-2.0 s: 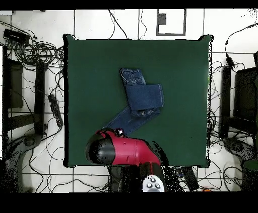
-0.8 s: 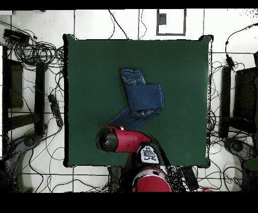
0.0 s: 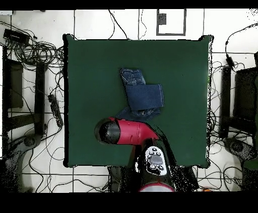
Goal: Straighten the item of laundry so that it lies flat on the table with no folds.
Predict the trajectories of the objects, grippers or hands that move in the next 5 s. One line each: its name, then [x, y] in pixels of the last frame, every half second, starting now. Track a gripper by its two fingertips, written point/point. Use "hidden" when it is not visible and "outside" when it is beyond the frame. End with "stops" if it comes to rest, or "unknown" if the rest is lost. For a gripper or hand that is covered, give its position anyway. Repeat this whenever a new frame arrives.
gripper: [113, 122]/[121, 122] [114, 114]/[122, 113] [120, 108]/[128, 108] [129, 108]/[138, 108] [134, 107]/[142, 107] [130, 109]/[138, 109] [126, 109]/[133, 108] [129, 107]/[137, 106] [133, 102]/[141, 101] [134, 96]/[143, 96] [136, 96]/[144, 95]

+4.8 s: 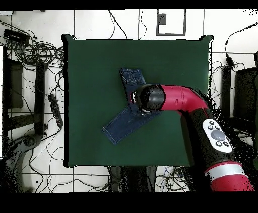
gripper: [136, 96]/[144, 95] [140, 98]/[148, 97] [145, 100]/[152, 98] [146, 98]/[150, 97] [148, 97]/[148, 97] [148, 99]/[148, 99] [143, 100]/[143, 100] [136, 103]/[136, 103] [125, 110]/[125, 110] [121, 113]/[121, 113] [120, 113]/[120, 113]

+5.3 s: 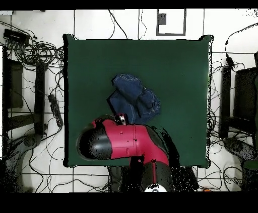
blue denim jeans: [129, 107] [127, 109] [126, 109] [124, 109] [121, 110] [118, 111] [117, 112] [116, 113] stops
gripper: [117, 115]/[117, 115] [112, 120]/[112, 120] [109, 122]/[109, 122] [101, 125]/[101, 125] [93, 128]/[93, 128] [85, 131]/[85, 131] [87, 137]/[87, 137] [96, 142]/[96, 142] [95, 146]/[95, 146] stops

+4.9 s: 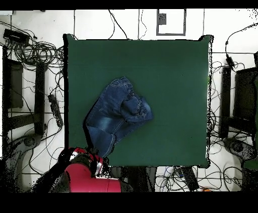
gripper: [94, 147]/[94, 147] [89, 145]/[99, 150] [89, 144]/[99, 149] [89, 144]/[99, 149] [99, 132]/[109, 137] [110, 126]/[119, 131] [112, 120]/[120, 124] [112, 109]/[121, 113] [117, 100]/[126, 103] [133, 93]/[141, 97] [143, 82]/[151, 86]

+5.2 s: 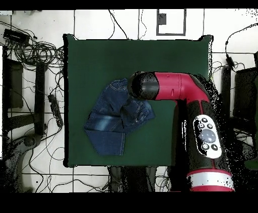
gripper: [144, 78]/[152, 82] [141, 68]/[149, 72] [137, 68]/[144, 72] [129, 67]/[137, 71] [123, 68]/[131, 72] [121, 69]/[128, 73] [120, 71]/[128, 74] [120, 75]/[127, 78] [119, 79]/[126, 82] [118, 82]/[125, 85] [117, 83]/[125, 85]

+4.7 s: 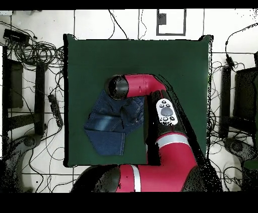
blue denim jeans: [115, 117] [115, 117] [115, 117] [115, 117] [116, 117] [116, 116] [116, 115] [116, 114] [115, 112] [115, 110] [115, 108]
gripper: [118, 82]/[125, 85] [117, 82]/[124, 85] [119, 84]/[119, 84] [120, 85]/[120, 85] [122, 82]/[122, 82] [124, 80]/[124, 80] [124, 78]/[124, 78] [121, 76]/[121, 76] [118, 71]/[118, 71] [117, 67]/[117, 67] [111, 62]/[111, 62]

